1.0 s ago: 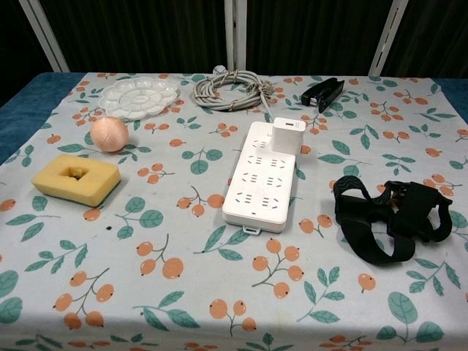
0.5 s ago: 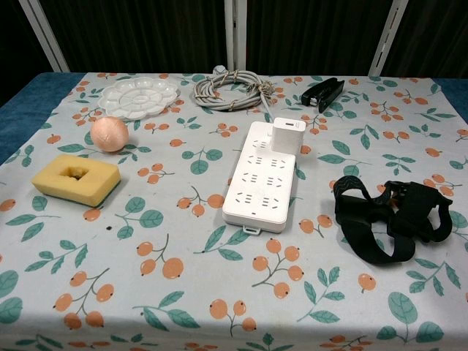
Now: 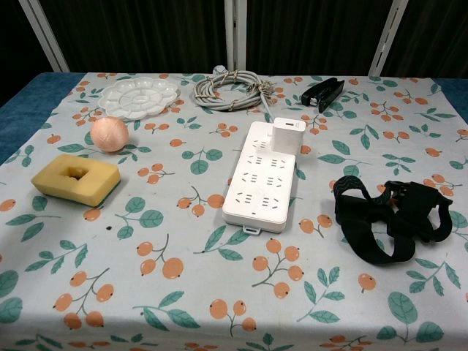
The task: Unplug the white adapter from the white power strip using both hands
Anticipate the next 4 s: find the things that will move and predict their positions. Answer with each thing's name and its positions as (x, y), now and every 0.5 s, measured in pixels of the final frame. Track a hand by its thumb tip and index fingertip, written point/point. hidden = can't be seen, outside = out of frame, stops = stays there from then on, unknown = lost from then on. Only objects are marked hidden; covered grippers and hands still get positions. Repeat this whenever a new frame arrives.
white adapter: (287, 136) (287, 136) (287, 136) (287, 136) (289, 136) (288, 136) (291, 136) (298, 123) (340, 130)
left robot hand: outside (153, 192)/(201, 154) (218, 226)/(265, 195) (224, 224)/(269, 192) (227, 224)/(272, 190) (227, 222)/(271, 187) (227, 222)/(270, 186) (225, 222)/(269, 186) (210, 192)/(251, 152)
right robot hand: outside (374, 109)/(323, 41) (301, 137)/(273, 103) (294, 147)/(273, 120) (286, 146)/(262, 126) (286, 148)/(270, 137) (290, 148)/(273, 136) (296, 134)/(280, 121) (337, 137)/(321, 126)

